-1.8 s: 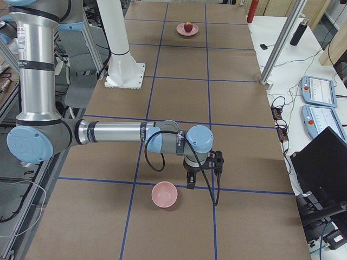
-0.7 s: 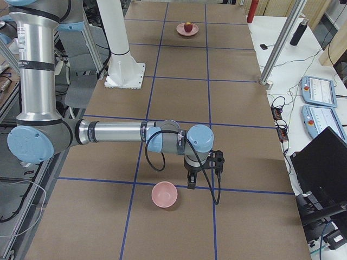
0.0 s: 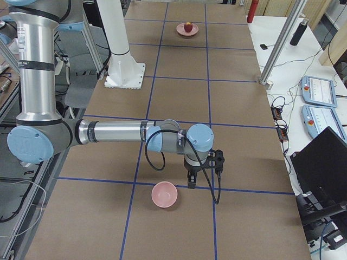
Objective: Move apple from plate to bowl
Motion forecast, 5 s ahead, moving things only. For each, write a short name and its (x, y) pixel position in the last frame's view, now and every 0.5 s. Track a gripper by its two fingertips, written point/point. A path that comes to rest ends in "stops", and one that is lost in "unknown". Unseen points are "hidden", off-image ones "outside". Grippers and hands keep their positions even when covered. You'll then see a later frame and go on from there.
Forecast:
robot's right gripper: (192, 164)/(191, 184) (194, 161)/(194, 181) (194, 162)/(193, 181) (196, 160)/(194, 180) (195, 168)/(193, 188) (183, 176)/(184, 197) (172, 186)/(172, 206) (167, 190)/(167, 210) (166, 192)/(166, 212) (167, 196)/(167, 216) (166, 195)/(166, 214)

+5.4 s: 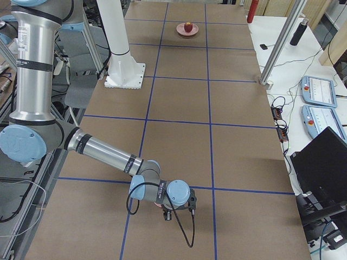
pink bowl: (164, 194) (175, 179) (205, 149) (234, 119) (221, 95) (208, 73) (206, 73) (203, 72) (201, 73) stops
robot's right gripper: (165, 203)/(165, 208) (174, 190)/(174, 191) (205, 161)/(205, 161) (232, 121)/(232, 122) (224, 89)/(224, 90) (207, 80)/(207, 80) (206, 79)/(206, 80) (202, 78)/(202, 78) (201, 78)/(201, 79) (199, 80)/(199, 80) (199, 75)/(199, 80)

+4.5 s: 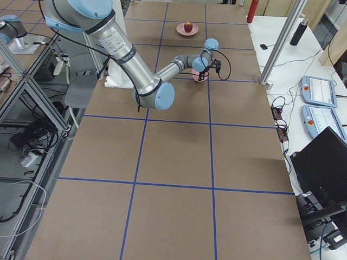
robot's left gripper: outside outside outside outside (191, 6)/(191, 11) (190, 12)/(189, 18) (190, 15)/(190, 21) (192, 18)/(191, 23) (191, 19)/(191, 24) (189, 22)/(188, 27) (188, 23)/(188, 28)
robot's right gripper: (199, 80)/(199, 80) (199, 76)/(199, 80) (206, 61)/(205, 72) (218, 65)/(217, 78) (221, 76)/(220, 90) (217, 78)/(217, 91) stops

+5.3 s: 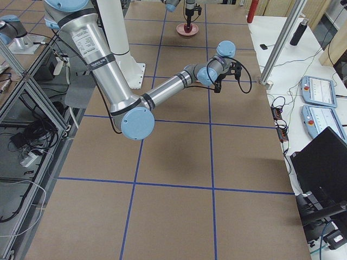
red apple: (188, 27) (192, 24) (195, 21) (198, 18) (202, 35) (204, 51) (203, 57) (199, 69) (199, 71) (200, 72) (200, 74)
robot's left gripper: (188, 23)/(188, 28) (189, 24)/(188, 29) (191, 16)/(191, 20) (201, 15)/(202, 19) (206, 32)/(209, 35) (204, 47)/(207, 51) (201, 60)/(204, 65) (199, 66)/(201, 71) (199, 68)/(202, 73) (199, 67)/(202, 73) (200, 58)/(203, 64)
robot's right gripper: (216, 78)/(216, 91) (215, 77)/(215, 90) (215, 77)/(215, 90) (219, 84)/(219, 98) (220, 103)/(223, 117) (215, 117)/(219, 131) (213, 119)/(218, 133) stops

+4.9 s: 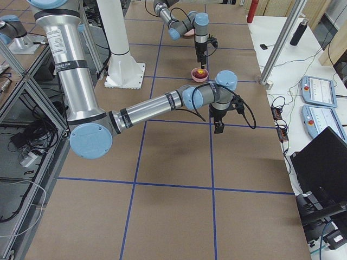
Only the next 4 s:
robot's left gripper: (199, 62)/(202, 68) (207, 35)/(208, 42) (212, 8)/(210, 14) outside outside outside stops
robot's right gripper: (212, 117)/(216, 132) (211, 123)/(215, 138) (210, 135)/(215, 151) (204, 155)/(208, 173) (198, 164)/(200, 183) (197, 162)/(198, 182) (195, 162)/(195, 181) stops

